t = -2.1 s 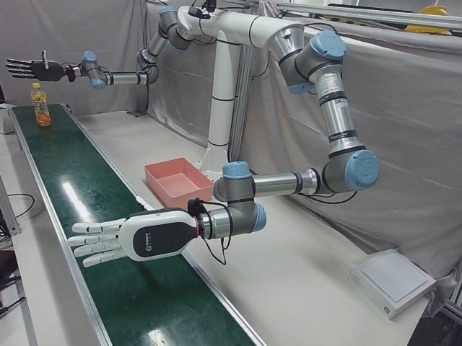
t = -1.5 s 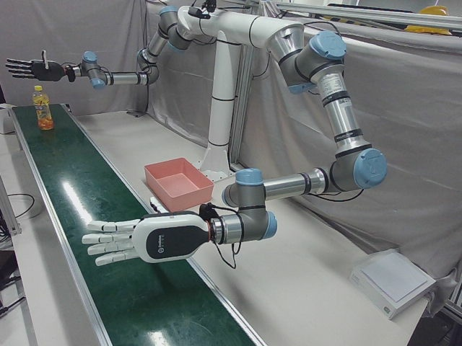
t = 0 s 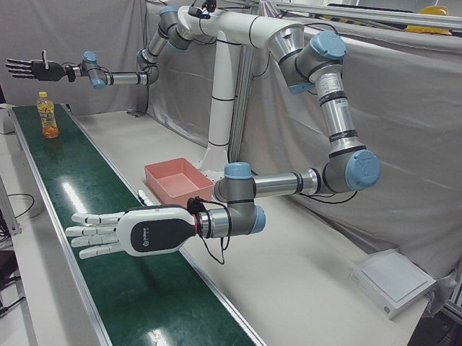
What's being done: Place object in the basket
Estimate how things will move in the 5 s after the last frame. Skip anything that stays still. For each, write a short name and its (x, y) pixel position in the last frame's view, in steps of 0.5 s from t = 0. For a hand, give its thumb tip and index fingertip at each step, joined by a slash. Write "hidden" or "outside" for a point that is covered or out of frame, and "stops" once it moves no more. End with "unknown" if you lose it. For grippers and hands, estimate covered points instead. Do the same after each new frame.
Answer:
orange drink bottle with yellow cap: (47, 116) (50, 120) (52, 124) (55, 128) (57, 131) (60, 135) (62, 139) (64, 143) (67, 147) (70, 151) (72, 156)
right robot hand: (140, 192)/(72, 217) (139, 190)/(70, 214) (137, 188)/(68, 211) (135, 186)/(66, 208) (134, 184)/(64, 205) (133, 183)/(62, 205) (131, 181)/(60, 202) (129, 177)/(59, 197) (127, 174)/(57, 192) (122, 167)/(51, 186) (116, 161)/(44, 180)

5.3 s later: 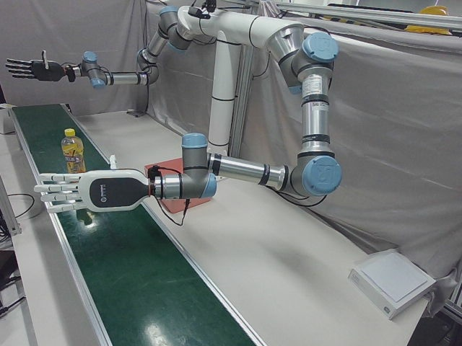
orange drink bottle with yellow cap: (74, 159) (78, 164) (81, 169) (84, 175) (90, 180) (97, 180) (105, 180) (118, 167) (133, 152) (150, 154) (167, 155)
right robot hand: (113, 156)/(40, 177) (114, 160)/(43, 178) (116, 163)/(47, 180) (117, 165)/(51, 181) (117, 164)/(58, 179) (113, 162)/(67, 175) (109, 160)/(76, 170) (121, 148)/(91, 155) (136, 134)/(108, 139) (153, 138)/(129, 142) (170, 141)/(149, 145)

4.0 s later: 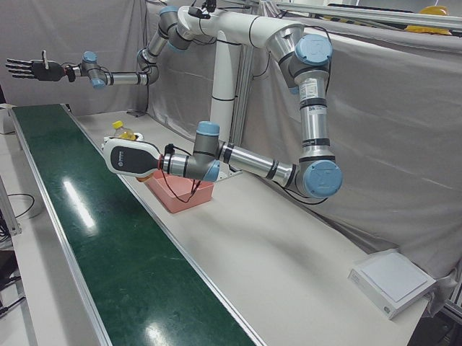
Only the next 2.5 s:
orange drink bottle with yellow cap: (132, 152) (149, 154) (165, 155) (177, 158) (184, 163) (188, 167)
right robot hand: (135, 134)/(107, 139) (152, 137)/(127, 142) (169, 140)/(148, 144) (180, 141)/(156, 143) (187, 139)/(154, 139) (192, 137)/(152, 136)

